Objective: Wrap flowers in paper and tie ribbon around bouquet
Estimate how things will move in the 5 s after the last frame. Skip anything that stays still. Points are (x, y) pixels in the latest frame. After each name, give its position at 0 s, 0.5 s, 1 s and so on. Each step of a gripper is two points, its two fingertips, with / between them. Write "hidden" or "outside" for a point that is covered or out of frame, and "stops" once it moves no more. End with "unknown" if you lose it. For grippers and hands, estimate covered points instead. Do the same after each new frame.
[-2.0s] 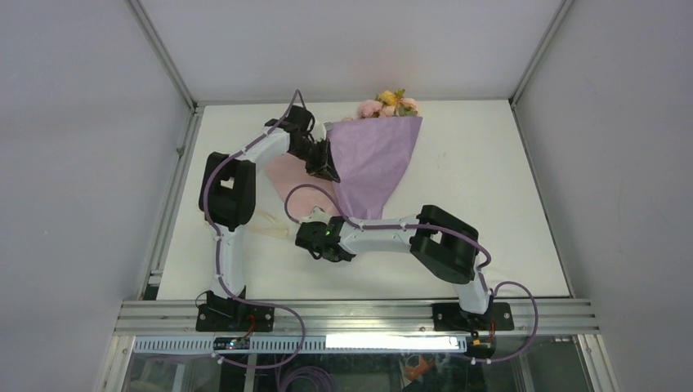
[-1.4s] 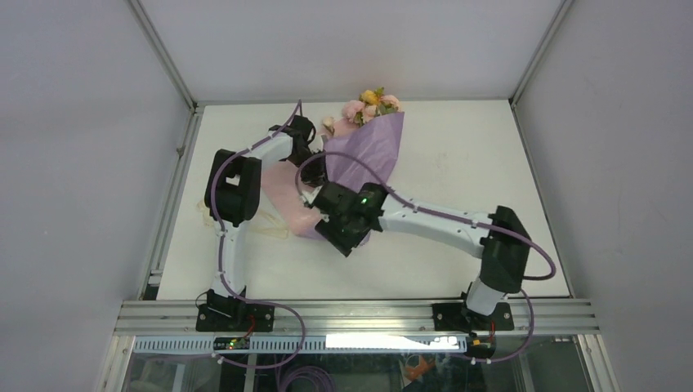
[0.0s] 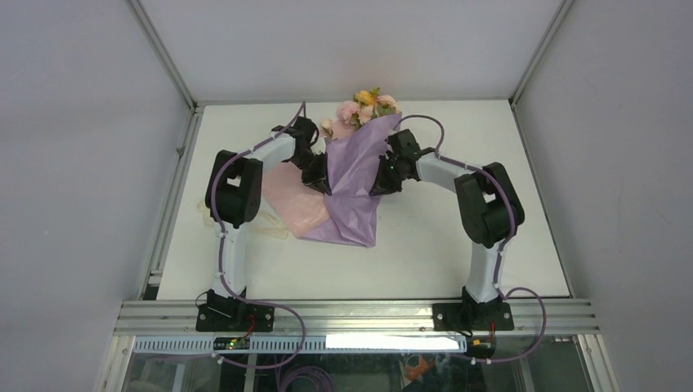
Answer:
purple and pink wrapping paper: (337, 184) (337, 184) (337, 184) (337, 184) (333, 184) (332, 184) (335, 184) (342, 183) (350, 183) (356, 182) (356, 182)
robot's left gripper: (330, 194)/(330, 194) (330, 194)/(330, 194) (330, 195)/(330, 194) (329, 194)/(330, 194) (284, 167)/(310, 164) (244, 184)/(272, 176) (260, 182)/(276, 177) (280, 175)/(281, 175) (339, 158)/(339, 158) (363, 166)/(364, 166) (370, 176)/(370, 176)
robot's right gripper: (372, 193)/(372, 193) (395, 196)/(395, 196) (370, 223)/(370, 223) (337, 199)/(337, 199) (334, 209)/(334, 209) (334, 210)/(334, 210) (335, 211)/(335, 211) (335, 212)/(335, 212) (333, 212)/(333, 212) (337, 208)/(337, 208) (367, 201)/(372, 205)

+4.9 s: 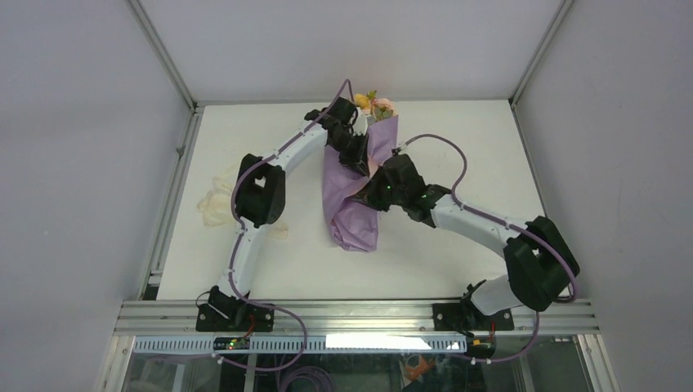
robot's left gripper: (369, 175)/(369, 175) (379, 171)/(380, 171) (396, 166)/(397, 166) (392, 180)/(393, 180) (393, 179)/(393, 179) (385, 173)/(400, 175) (375, 201)/(377, 204) (361, 244)/(362, 249) (354, 254)/(354, 263) (362, 238)/(362, 251) (363, 239)/(362, 251)
robot's right gripper: (355, 197)/(356, 198) (370, 220)/(370, 220) (361, 219)/(362, 220) (387, 219)/(403, 226) (377, 193)/(394, 204) (379, 199)/(379, 199) (381, 200)/(381, 200) (381, 201)/(381, 201) (381, 201)/(381, 201) (378, 194)/(384, 199) (374, 174)/(388, 184)

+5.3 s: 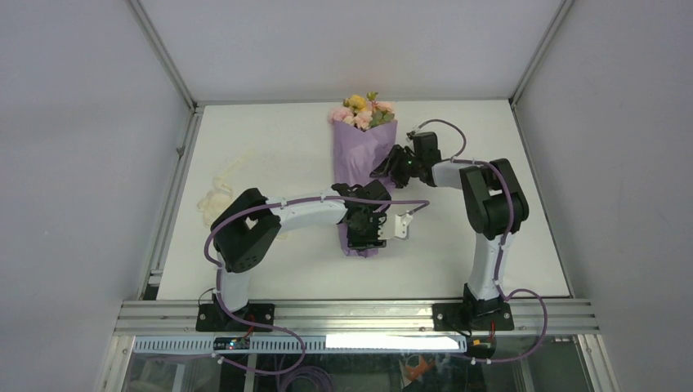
pink and yellow flowers: (363, 114) (365, 115) (365, 117) (365, 119) (365, 119) (365, 119) (365, 119) (388, 120) (403, 118) (398, 108) (388, 105)
purple and pink wrapping paper: (364, 183) (364, 188) (364, 191) (364, 193) (364, 193) (364, 193) (365, 193) (390, 196) (407, 195) (403, 179) (393, 172)
cream ribbon: (235, 208) (235, 208) (235, 208) (235, 208) (235, 208) (236, 208) (243, 210) (270, 209) (294, 209) (308, 213) (316, 216)
robot's left gripper: (363, 239)/(362, 251) (355, 204)/(361, 222) (223, 186)/(244, 192) (224, 203)/(237, 212) (239, 186)/(254, 198) (251, 199)/(260, 204) (260, 183)/(260, 184) (312, 114)/(313, 115) (394, 247)/(394, 247) (428, 277)/(428, 277) (434, 235)/(430, 262)
robot's right gripper: (371, 175)/(378, 181) (377, 182)/(377, 182) (377, 189)/(377, 189) (377, 189)/(377, 189) (377, 189)/(377, 189) (378, 188)/(378, 188) (380, 188)/(380, 188) (401, 189)/(401, 189) (423, 191)/(423, 191) (424, 159)/(424, 159) (413, 162)/(413, 162)

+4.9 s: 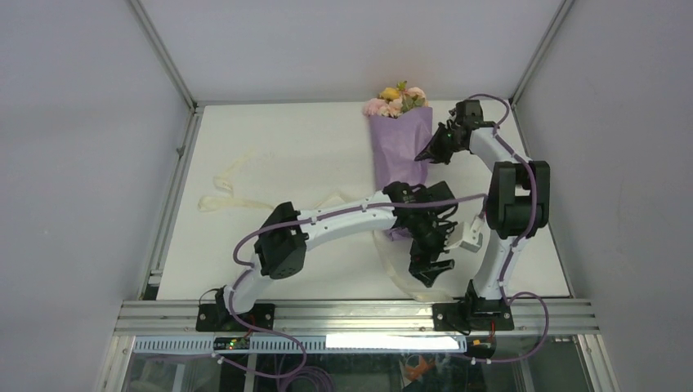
pink and yellow flowers: (395, 102) (370, 112) (345, 122) (324, 132) stops
purple and pink wrapping paper: (401, 169) (374, 182) (347, 194) (325, 206) (326, 213) stops
cream ribbon: (316, 215) (316, 219) (316, 222) (317, 225) (321, 225) (340, 225) (351, 224) (351, 227) (352, 226) (355, 225) (372, 216)
robot's left gripper: (436, 260)/(432, 285) (321, 176)/(328, 199) (201, 176)/(228, 179) (209, 186)/(235, 186) (223, 188)/(223, 188) (280, 153)/(280, 153) (343, 201)/(343, 201) (342, 216)/(343, 216) (342, 214)/(343, 214) (342, 211)/(342, 211) (342, 205)/(343, 205)
robot's right gripper: (416, 159)/(416, 159) (395, 156)/(395, 156) (364, 149)/(364, 149) (335, 197)/(335, 197) (340, 206)/(340, 206) (343, 206)/(343, 206) (343, 208)/(345, 209) (362, 198)/(371, 202) (390, 271)/(413, 272) (406, 274)/(406, 274) (495, 216)/(495, 216)

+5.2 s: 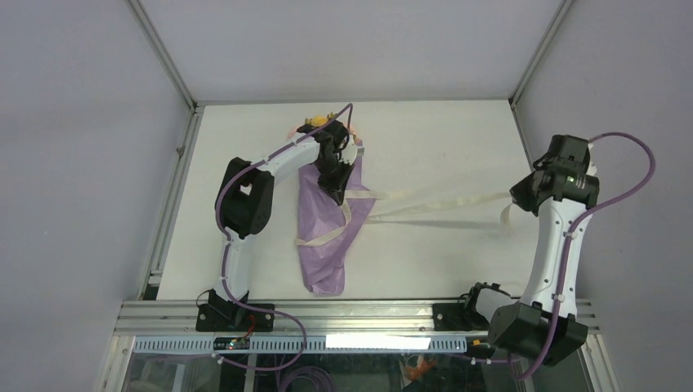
cream ribbon: (380, 212) (364, 212) (343, 220) (322, 229) (317, 230) (316, 229) (315, 229) (318, 237) (320, 235) (324, 233) (324, 230)
robot's left gripper: (342, 203)/(342, 204) (343, 202)/(344, 202) (342, 202)/(343, 203) (343, 203)/(343, 203) (343, 203)/(343, 203) (346, 197)/(346, 197) (347, 210)/(347, 210) (326, 240)/(312, 265) (322, 217)/(319, 241) (323, 228)/(323, 228) (326, 225)/(326, 225)
robot's right gripper: (518, 201)/(518, 201) (414, 161)/(414, 161) (300, 225)/(304, 223) (328, 226)/(340, 222) (338, 217)/(350, 218) (348, 223)/(349, 223) (346, 218)/(346, 218) (347, 217)/(347, 217) (346, 217)/(347, 217) (350, 208)/(352, 209) (349, 198)/(353, 201)

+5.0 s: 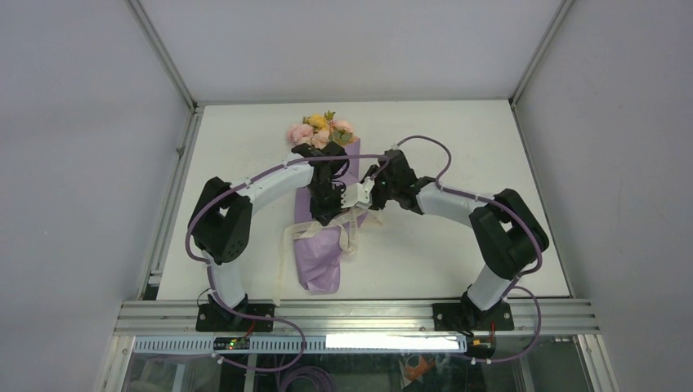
robot's left gripper: (326, 224)/(326, 225) (325, 215)/(325, 215) (329, 200)/(330, 201) (329, 202)/(330, 202) (330, 229)/(330, 229) (328, 230)/(328, 231) (327, 234)/(327, 235) stops
robot's right gripper: (348, 197)/(354, 202) (352, 207)/(352, 207) (341, 225)/(341, 225) (347, 206)/(347, 206) (366, 205)/(374, 209) (364, 202)/(373, 207) (368, 207)/(368, 207) (380, 207)/(381, 208) (366, 205)/(380, 212) (364, 213)/(370, 217) (369, 217)/(369, 217)

